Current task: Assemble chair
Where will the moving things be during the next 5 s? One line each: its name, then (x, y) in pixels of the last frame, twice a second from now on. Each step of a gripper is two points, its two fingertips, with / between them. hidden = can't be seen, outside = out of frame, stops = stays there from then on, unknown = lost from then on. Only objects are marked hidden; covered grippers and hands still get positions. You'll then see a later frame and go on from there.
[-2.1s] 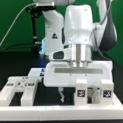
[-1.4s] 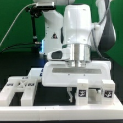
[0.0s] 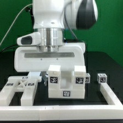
white chair seat with legs: (66, 84) (67, 80) (65, 78) (66, 82) (66, 85) (66, 87) (64, 86) (62, 86) stops
gripper: (50, 87)/(51, 87) (53, 81)/(54, 81) (49, 79)/(50, 79) (49, 80)/(50, 80) (50, 87)/(52, 87) (50, 86)/(51, 86) (48, 85)/(49, 85) (39, 85)/(57, 84) (38, 85)/(59, 84) (35, 87)/(57, 85) (25, 81)/(47, 80)

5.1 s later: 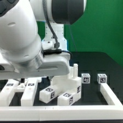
gripper: (25, 82)/(47, 80) (14, 78)/(36, 75) (9, 74)/(31, 72) (11, 78)/(32, 79) (18, 87)/(38, 87) (17, 90)/(38, 90) (14, 89)/(35, 89) (14, 91)/(35, 92) (16, 92)/(38, 93) (18, 94)/(39, 94) (21, 94)/(36, 94)

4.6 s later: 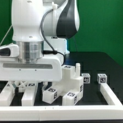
white chair backrest: (20, 90) (19, 90) (19, 90) (18, 77) (19, 58) (32, 55) (46, 54) (59, 54) (65, 57) (69, 60) (70, 66)
gripper: (18, 94)/(39, 94) (24, 94)/(33, 94) (24, 94)/(33, 94) (21, 84)/(30, 85) (21, 58)/(31, 58) (28, 60)/(38, 60) (60, 55)/(70, 56) (62, 55)/(72, 56) (70, 56)/(79, 58) (74, 61)/(84, 62) (74, 66)/(83, 68)

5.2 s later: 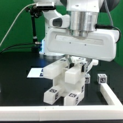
white chair seat with legs: (66, 86) (66, 87) (60, 87) (59, 87) stops
white chair backrest: (69, 68) (69, 69) (66, 72) stops
gripper: (73, 70)/(82, 71) (73, 70)/(82, 72) (65, 70)/(85, 73) (63, 70)/(85, 73) (63, 70)/(85, 73) (63, 69)/(85, 72) (80, 51)/(101, 53) (83, 51)/(105, 52) (98, 50)/(117, 52) (96, 55)/(114, 57) (99, 66)/(115, 69)

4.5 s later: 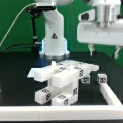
white cube nut: (102, 78) (102, 78) (102, 78) (102, 78) (102, 79) (103, 79) (103, 79) (106, 76) (99, 55) (95, 53) (89, 50)
gripper: (96, 55)/(114, 57) (99, 66)/(115, 69) (98, 67)/(114, 70) (97, 76)/(112, 79) (99, 78)/(111, 81) (102, 78)/(109, 80) (102, 78)/(109, 80) (105, 72)/(112, 74) (97, 51)/(105, 51) (94, 53)/(102, 53) (77, 44)/(86, 44)

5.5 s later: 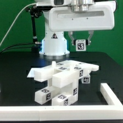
white cube nut: (81, 45) (68, 48) (68, 50) (69, 56) (72, 59) (72, 62) (71, 63) stops
gripper: (77, 45)/(86, 45) (63, 47)/(72, 47) (63, 49)/(72, 49) (63, 56)/(73, 56) (66, 59)/(76, 59) (66, 61)/(76, 61) (66, 62)/(75, 63) (60, 62)/(81, 63) (60, 62)/(81, 63) (58, 62)/(80, 63) (59, 61)/(81, 62)

